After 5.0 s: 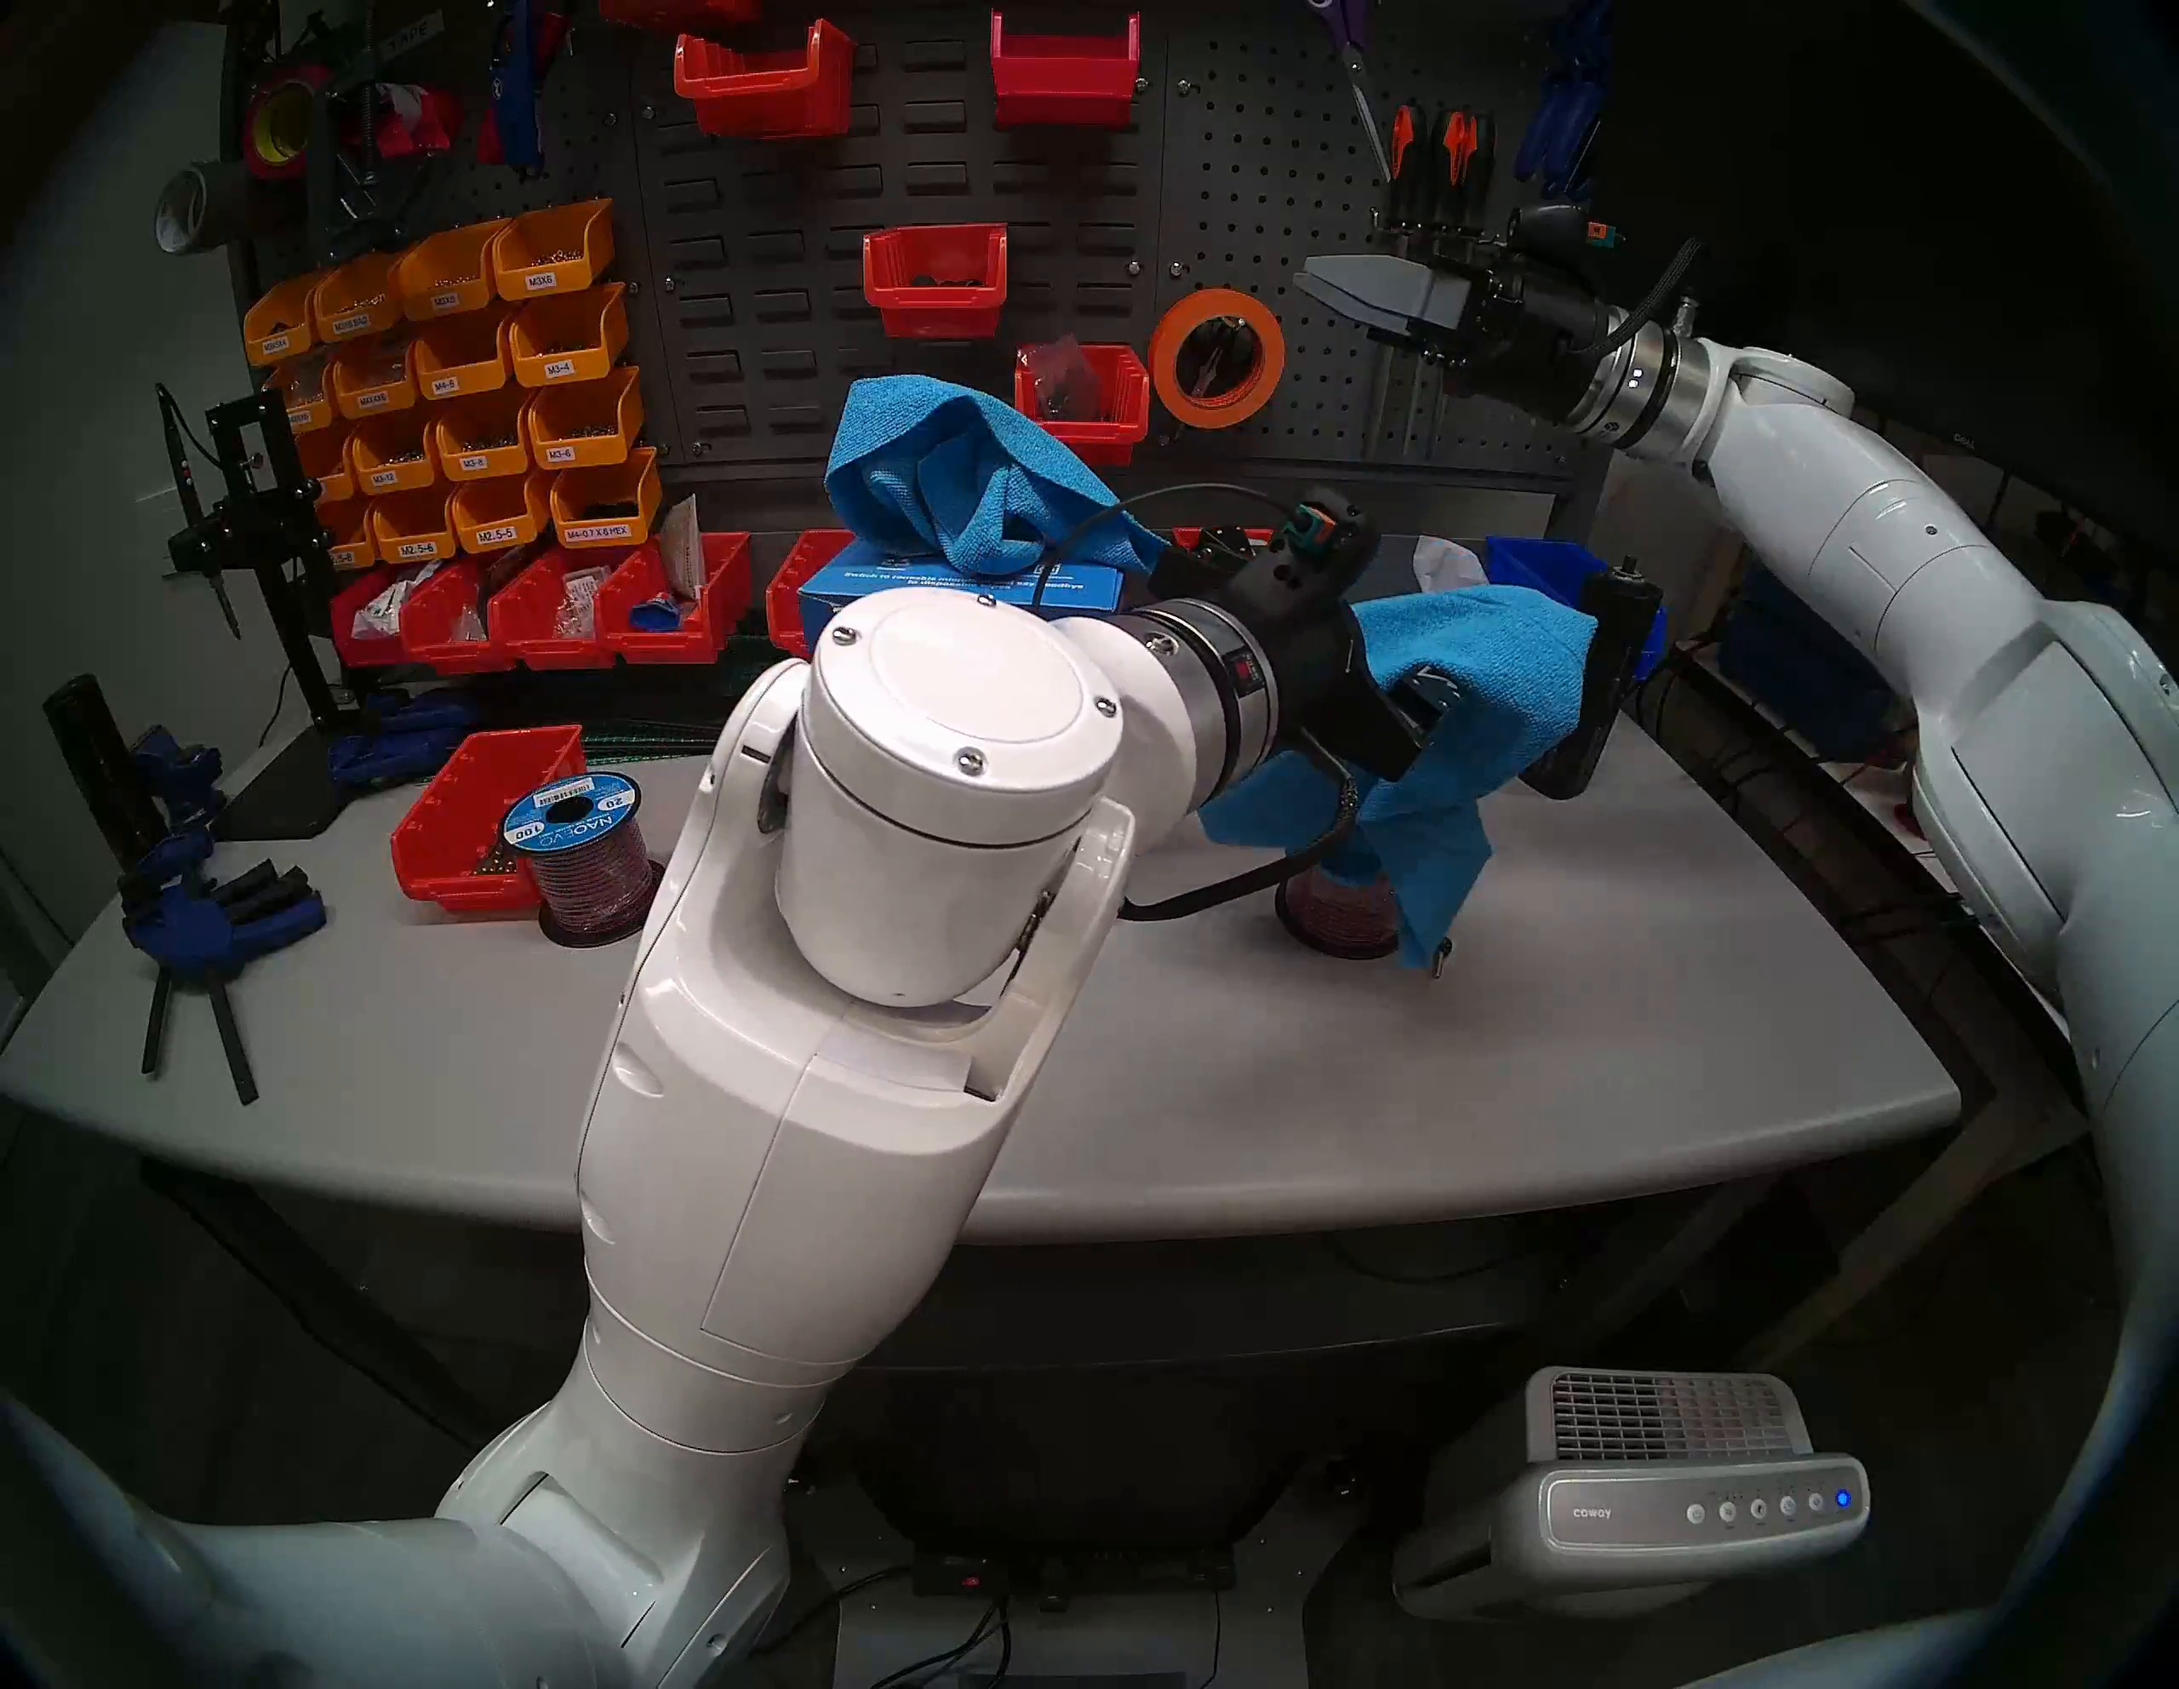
blue shop towel: (1416, 742) (1335, 732) (1290, 742) (1372, 759) (1320, 777) (1290, 804) (1290, 783) (1287, 771) (1273, 792) (1272, 881) (1250, 888)
robot's left gripper: (1349, 624)/(1353, 628) (1174, 547)/(1290, 638) (1204, 488)/(1311, 600) (1332, 530)/(1412, 677) (1297, 614)/(1299, 620) (1301, 647)/(1302, 653) (1308, 588)/(1308, 594) (1316, 600)/(1315, 605) (1305, 623)/(1304, 628) (1331, 567)/(1291, 707) (1280, 652)/(1214, 782)
robot's right gripper: (1367, 301)/(1390, 291) (1371, 300)/(1394, 290) (1363, 306)/(1386, 297) (1383, 311)/(1405, 305) (1397, 313)/(1418, 310) (1416, 319)/(1437, 319) (1427, 323)/(1446, 325) (1432, 326)/(1451, 328) stops

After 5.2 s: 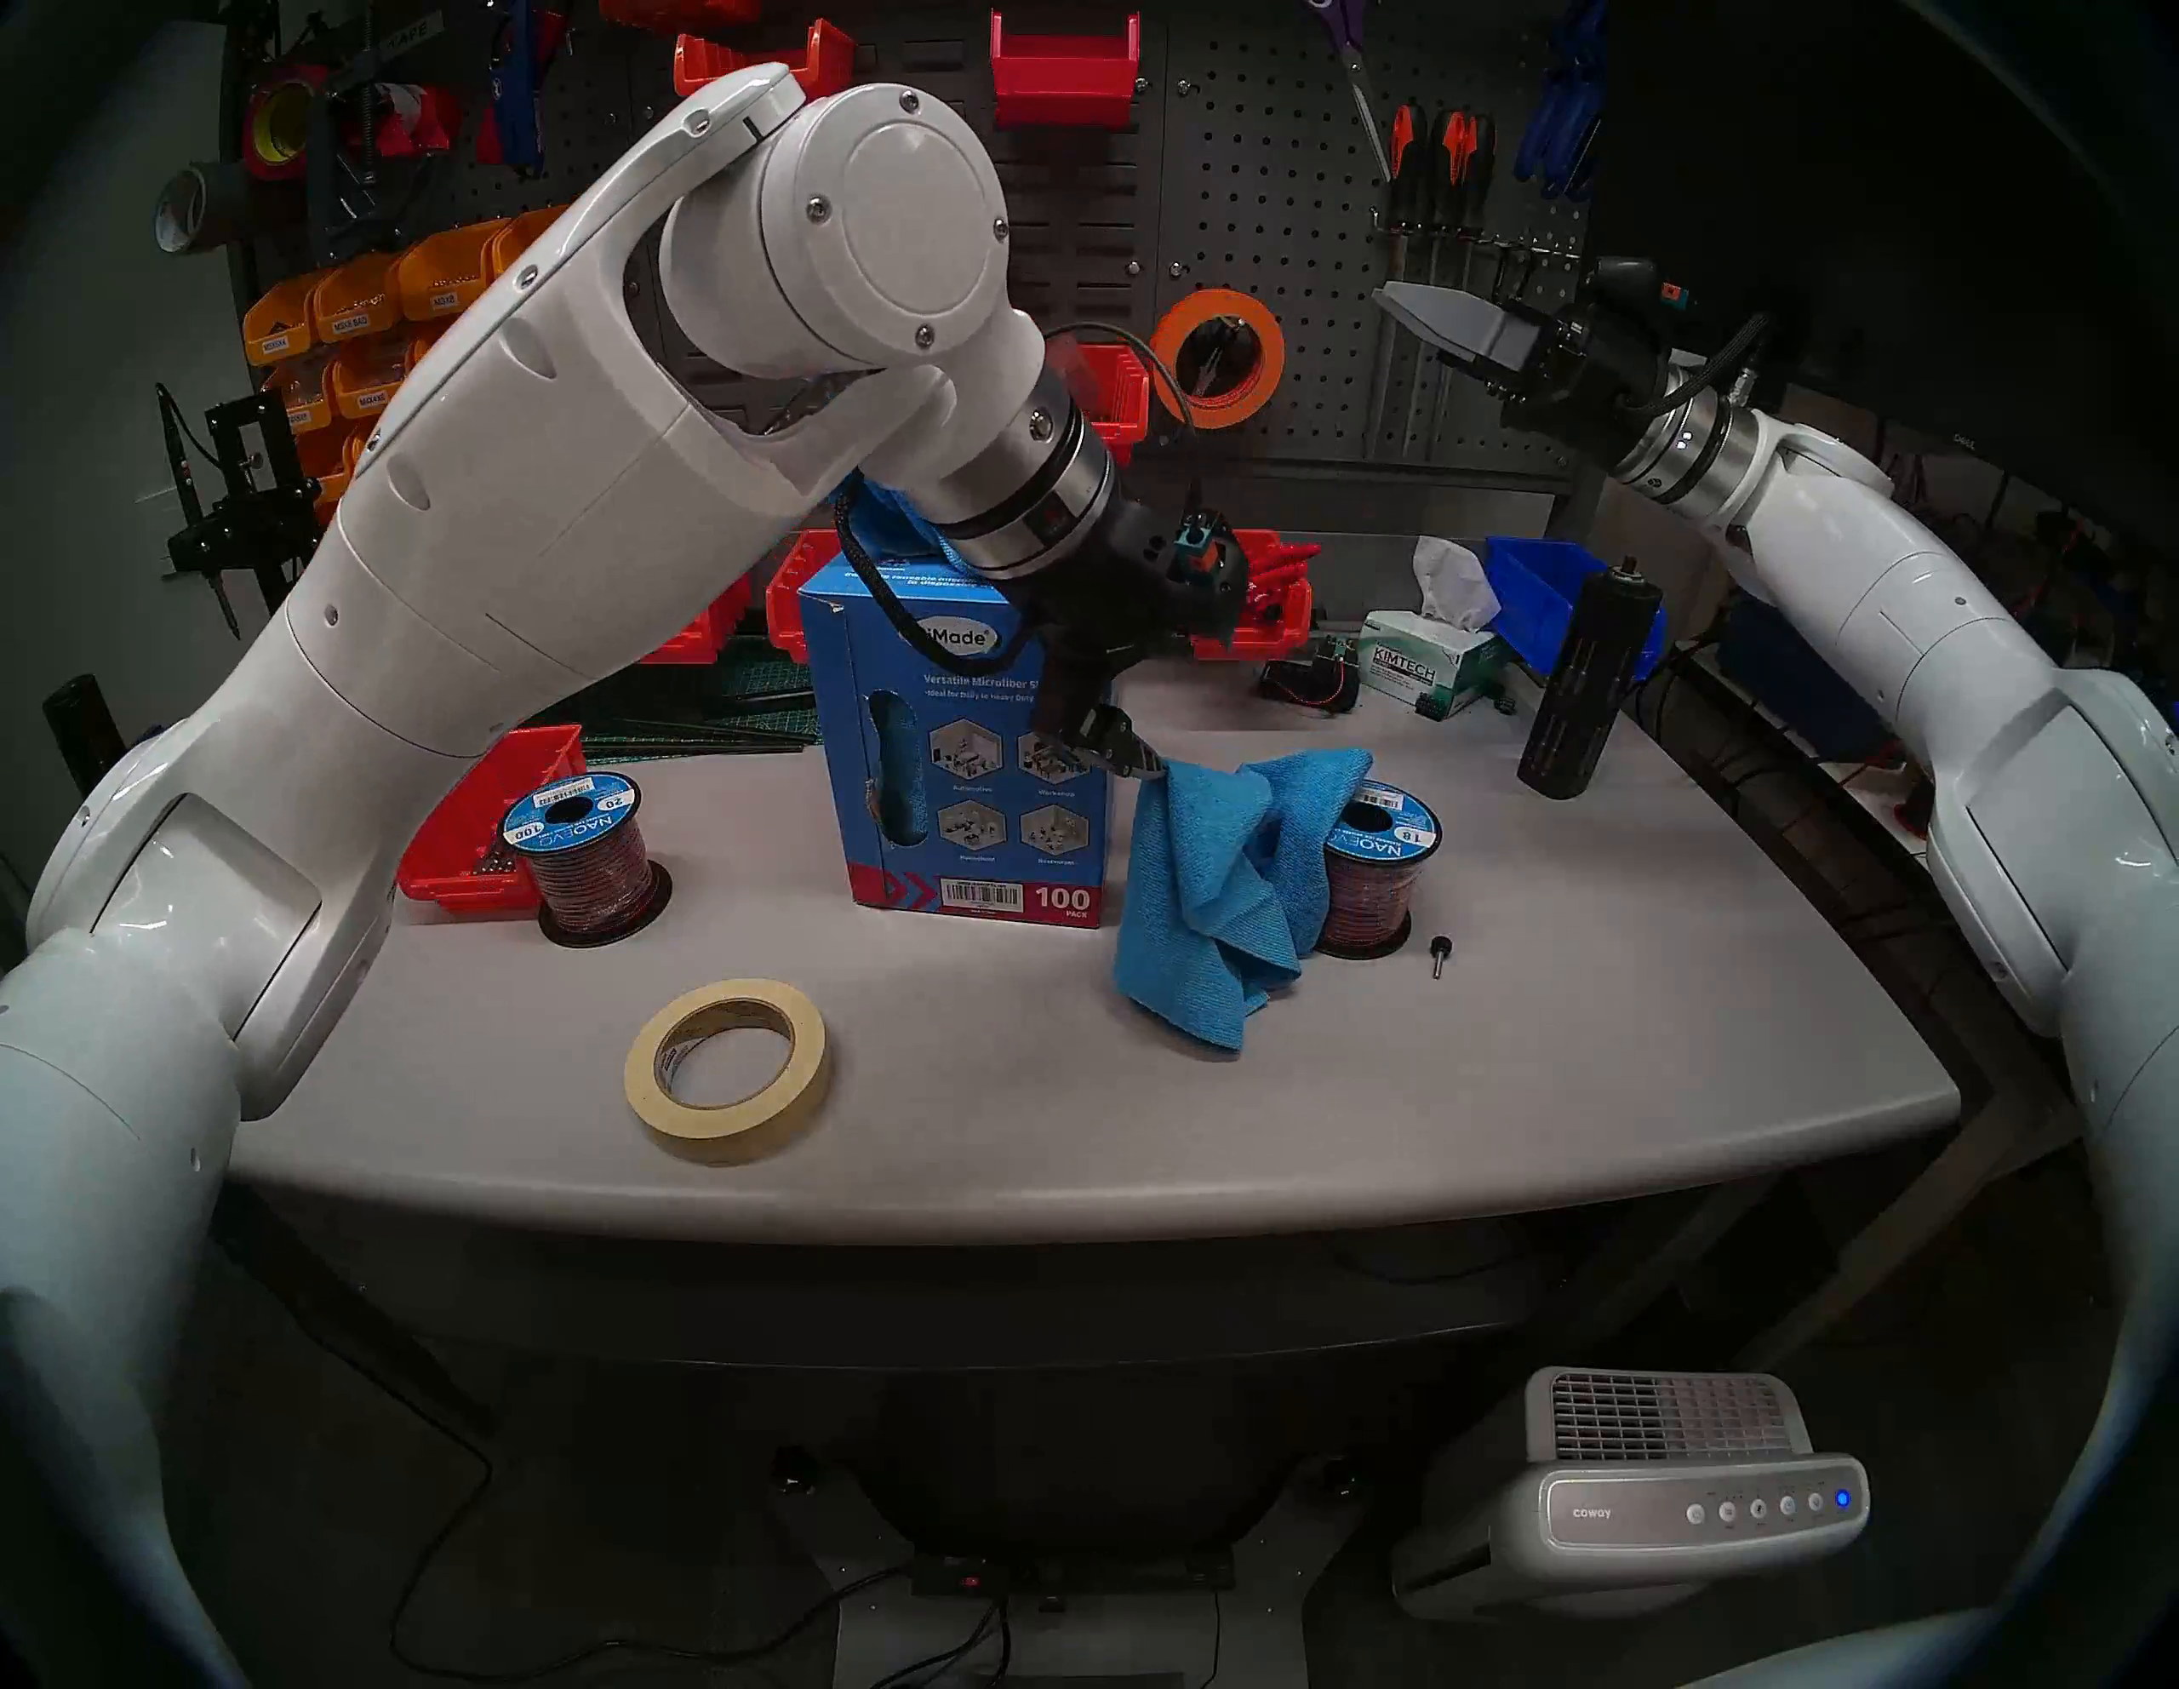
blue shop towel: (987, 484) (987, 484) (987, 484) (987, 484) (987, 484) (990, 484) (994, 486) (995, 487) (982, 489) (968, 500) (954, 515)
robot's left gripper: (1215, 606)/(1150, 732) (1205, 587)/(1132, 704) (1332, 647)/(1245, 774) (1279, 500)/(1191, 637) (1309, 349)/(1250, 519) (1147, 342)/(1132, 504) (990, 273)/(1009, 432) (874, 285)/(920, 433) (801, 318)/(868, 455) (770, 344)/(858, 472) (737, 131)/(871, 263)
robot's right gripper: (1440, 324)/(1463, 323) (1433, 316)/(1457, 312) (1429, 311)/(1454, 306) (1424, 308)/(1449, 301) (1420, 310)/(1441, 308) (1439, 275)/(1451, 282) (1413, 246)/(1414, 261) (1358, 267)/(1345, 290) (1319, 243)/(1293, 275) (1321, 231)/(1281, 274) (1367, 235)/(1310, 270)

